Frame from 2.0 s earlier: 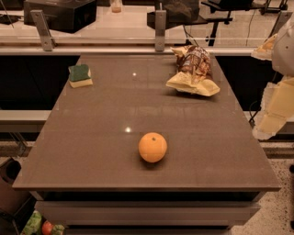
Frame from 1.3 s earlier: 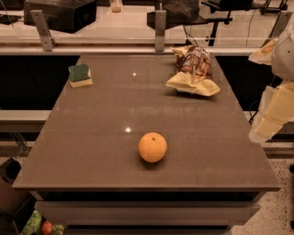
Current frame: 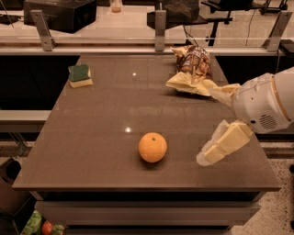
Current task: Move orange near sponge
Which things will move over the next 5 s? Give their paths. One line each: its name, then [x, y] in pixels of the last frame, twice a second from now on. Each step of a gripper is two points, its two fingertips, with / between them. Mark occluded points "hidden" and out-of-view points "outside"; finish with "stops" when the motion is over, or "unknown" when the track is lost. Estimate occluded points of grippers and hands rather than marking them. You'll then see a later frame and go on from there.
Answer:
robot gripper: [201, 161]/[209, 91] [181, 165]/[194, 99] [168, 171]/[183, 106] [158, 176]/[174, 109] [151, 177]/[163, 111] [151, 177]/[163, 111] [149, 177]/[163, 110] [145, 175]/[158, 118] [141, 163]/[149, 133] stops

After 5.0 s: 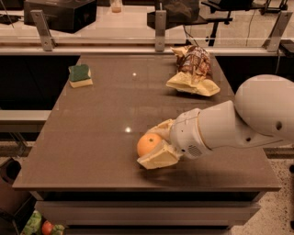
orange: [151, 147] [151, 135] [147, 118] [140, 99] [134, 80] [125, 73] [116, 70] [109, 77] [107, 76] [104, 78] [103, 79]
robot gripper: [140, 162]/[147, 133] [140, 148]/[147, 121] [135, 130]/[144, 106] [128, 110]/[138, 89] [121, 90]/[133, 71] [113, 81]/[125, 64] [104, 78]/[116, 62] [98, 84]/[110, 69] [95, 84]/[108, 69] [93, 84]/[105, 70] [92, 85]/[104, 71]

